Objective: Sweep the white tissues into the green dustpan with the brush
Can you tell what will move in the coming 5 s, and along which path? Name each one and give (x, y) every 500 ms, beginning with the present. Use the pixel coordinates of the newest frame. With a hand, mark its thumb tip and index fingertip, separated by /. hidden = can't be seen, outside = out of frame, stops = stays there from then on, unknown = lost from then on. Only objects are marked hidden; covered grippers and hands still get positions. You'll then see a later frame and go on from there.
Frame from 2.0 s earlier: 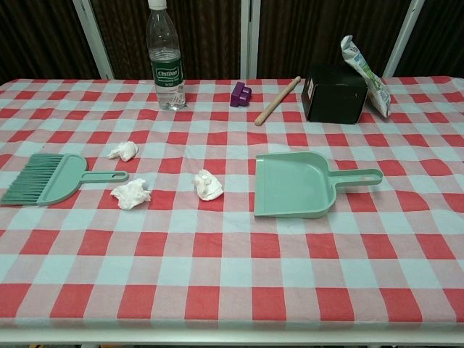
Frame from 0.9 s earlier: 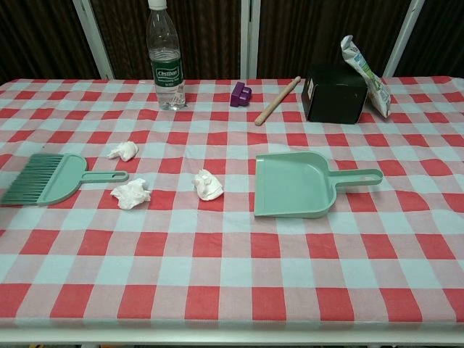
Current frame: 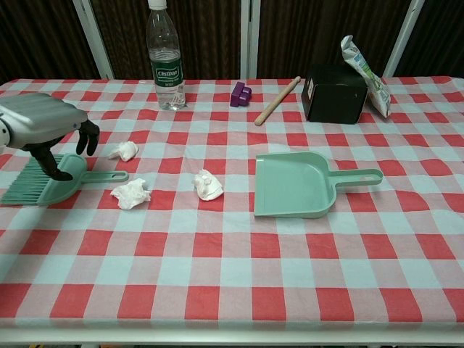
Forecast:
green hand brush: (57, 179) (57, 179) (57, 179) (57, 179) (53, 173) (44, 167) (42, 175) (41, 180) (39, 183) (39, 182) (55, 171)
green dustpan: (301, 184) (301, 184) (301, 184) (301, 184) (301, 184) (301, 184) (301, 184) (301, 184) (301, 184) (297, 183) (291, 171)
left robot hand: (72, 178)/(91, 154) (87, 188)/(105, 166) (91, 187)/(107, 168) (96, 186)/(106, 171) (91, 175)/(100, 160) (78, 161)/(84, 144) (70, 168)/(70, 150) (68, 173)/(65, 155) (67, 176)/(63, 158) (67, 175)/(63, 157) (80, 157)/(76, 142)
right robot hand: outside outside outside outside outside outside (396, 185)/(377, 158) (372, 189)/(355, 164) (354, 189)/(340, 169) (344, 181)/(332, 164) (338, 166)/(326, 149)

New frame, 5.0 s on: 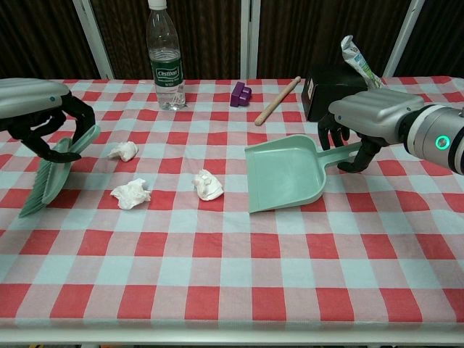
green hand brush: (55, 171) (96, 147) (144, 151) (161, 146) (142, 161) (163, 185) (208, 168) (228, 141) (161, 130) (187, 133) (208, 129)
green dustpan: (291, 171) (283, 173) (269, 176) (256, 179) (253, 182) (255, 183) (255, 180) (256, 175) (252, 173) (243, 171) (235, 171)
crumpled white tissue: (124, 151) (124, 151) (154, 154) (173, 159) (178, 161) (178, 161) (178, 161) (178, 161) (178, 161) (197, 154) (227, 153)
crumpled white tissue: (131, 194) (131, 194) (146, 203) (155, 212) (158, 215) (173, 213) (217, 196) (246, 193) (239, 191) (229, 189) (241, 186)
crumpled white tissue: (208, 185) (208, 185) (208, 185) (207, 185) (207, 185) (207, 185) (219, 175) (249, 173) (242, 171) (235, 169) (241, 167)
left robot hand: (80, 157)/(76, 142) (120, 130)/(115, 118) (164, 133)/(162, 119) (177, 120)/(179, 107) (156, 134)/(159, 117) (181, 159)/(176, 141) (222, 138)/(216, 123) (231, 101)/(227, 83) (164, 98)/(162, 78) (188, 101)/(186, 83) (203, 100)/(198, 84)
right robot hand: (338, 166)/(326, 149) (328, 165)/(315, 150) (314, 170)/(301, 154) (301, 172)/(288, 157) (299, 174)/(285, 159) (301, 174)/(286, 159) (301, 173)/(288, 157) (301, 170)/(289, 155) (296, 167)/(285, 153) (288, 167)/(277, 152) (279, 167)/(269, 152)

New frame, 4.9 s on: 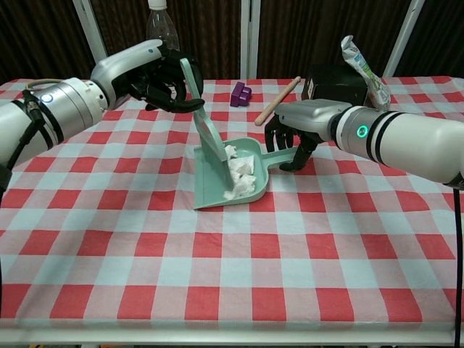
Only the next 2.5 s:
green hand brush: (208, 130) (210, 125) (183, 125) (123, 137) (79, 167) (67, 201)
crumpled white tissue: (240, 186) (244, 184) (251, 181) stops
left robot hand: (204, 102)/(199, 86) (202, 93)/(196, 80) (176, 91)/(174, 77) (109, 112)/(112, 103) (74, 121)/(91, 98) (81, 116)/(115, 67)
right robot hand: (280, 167)/(270, 152) (275, 167)/(265, 153) (283, 158)/(257, 127) (358, 128)/(338, 102) (420, 106)/(401, 84) (444, 101)/(423, 78)

